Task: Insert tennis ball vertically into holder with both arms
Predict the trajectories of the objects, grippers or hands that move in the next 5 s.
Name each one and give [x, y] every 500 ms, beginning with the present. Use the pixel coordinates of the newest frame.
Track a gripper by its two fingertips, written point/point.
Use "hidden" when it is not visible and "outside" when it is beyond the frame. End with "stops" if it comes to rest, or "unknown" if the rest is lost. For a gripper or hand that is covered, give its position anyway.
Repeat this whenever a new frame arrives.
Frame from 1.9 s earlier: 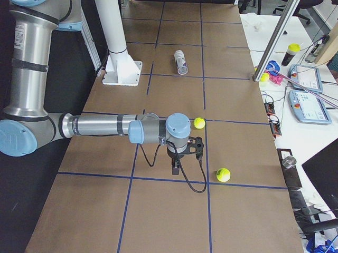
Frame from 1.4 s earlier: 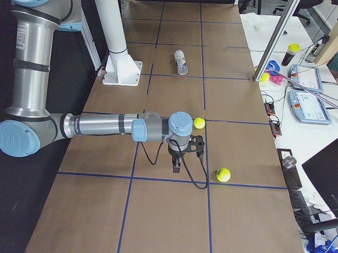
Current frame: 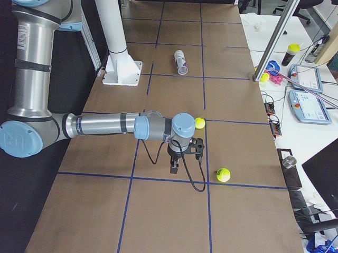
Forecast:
robot's left gripper: outside outside outside/[188, 0] [194, 0]/[191, 4] [201, 13]/[195, 16] [202, 30]/[193, 32] [194, 47]/[183, 49] [191, 58]/[180, 59] [187, 63]/[175, 65] [186, 66]/[175, 67] [188, 69]/[177, 71]

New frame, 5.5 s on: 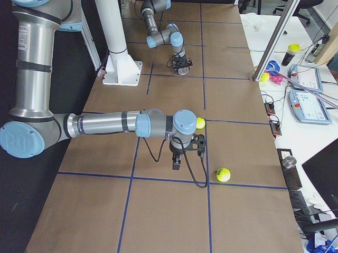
clear tennis ball can: [181, 63] [182, 63] [183, 63] [188, 60] [192, 59] [195, 61] [194, 62] stops
robot's left gripper: [188, 69]/[177, 71] [188, 69]/[178, 71] [189, 68]/[181, 69] [195, 63]/[186, 66] [203, 56]/[196, 60] [202, 54]/[196, 59] [200, 55]/[194, 59] stops
robot's right gripper: [176, 148]/[175, 166] [176, 148]/[175, 166] [176, 148]/[175, 165] [176, 147]/[175, 165] [177, 143]/[176, 161] [181, 131]/[182, 148] [190, 117]/[194, 133] [197, 108]/[201, 123] [199, 107]/[202, 119] [198, 111]/[200, 123] [198, 116]/[200, 127]

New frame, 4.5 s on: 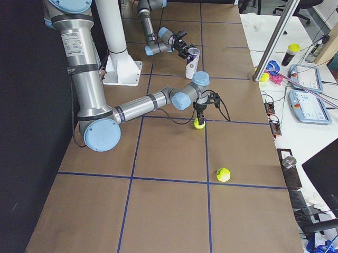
yellow tennis ball: [199, 123] [199, 122] [199, 122] [199, 121] [202, 98] [201, 55] [199, 48] [196, 50] [194, 52] hidden hidden
robot's right gripper: [198, 111]/[200, 123] [198, 116]/[200, 127] [198, 117]/[200, 128] [198, 118]/[200, 126] [202, 86]/[202, 94] [204, 50]/[201, 59] [199, 41]/[196, 50] [196, 42]/[194, 51] [196, 42]/[193, 51] [197, 41]/[193, 53] [206, 62]/[204, 75]

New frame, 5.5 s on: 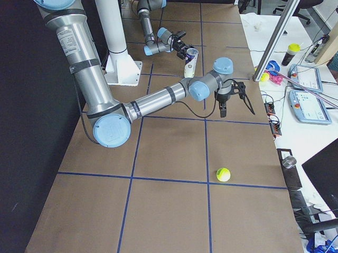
yellow tennis ball: [223, 175] [223, 175] [223, 175] [223, 175] [220, 149] [216, 120] [212, 91] [203, 65] [194, 42] [194, 44] [193, 46]
robot's right gripper: [223, 109]/[225, 123] [227, 147]/[230, 162] [223, 161]/[226, 176] [220, 165]/[223, 180] [220, 168]/[224, 180] [225, 148]/[229, 158] [214, 93]/[215, 103] [200, 51]/[199, 61] [196, 39]/[193, 48] [195, 40]/[193, 48] [195, 39]/[191, 51]

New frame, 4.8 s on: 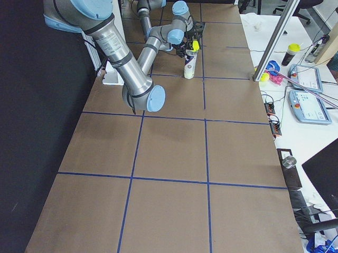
robot's left gripper: [197, 54]/[190, 59] [197, 54]/[190, 59] [197, 49]/[189, 54] [197, 37]/[189, 41] [207, 26]/[200, 31] [216, 21]/[211, 26] [216, 8]/[213, 12] [205, 1]/[204, 5] [194, 0]/[194, 4] outside outside
robot's right gripper: [195, 39]/[192, 50] [194, 39]/[191, 51] [203, 36]/[199, 49] [216, 47]/[212, 61] [219, 70]/[217, 85] [217, 97]/[216, 113] [209, 118]/[209, 134] [203, 134]/[204, 151] [195, 143]/[196, 161] [192, 146]/[194, 163] [188, 152]/[190, 170]

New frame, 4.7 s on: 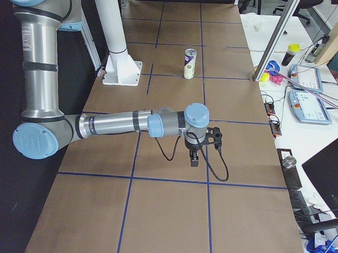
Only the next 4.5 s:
robot's right gripper: [192, 146]/[193, 164] [186, 155]/[188, 173] [183, 156]/[185, 174] [180, 157]/[182, 175] stops

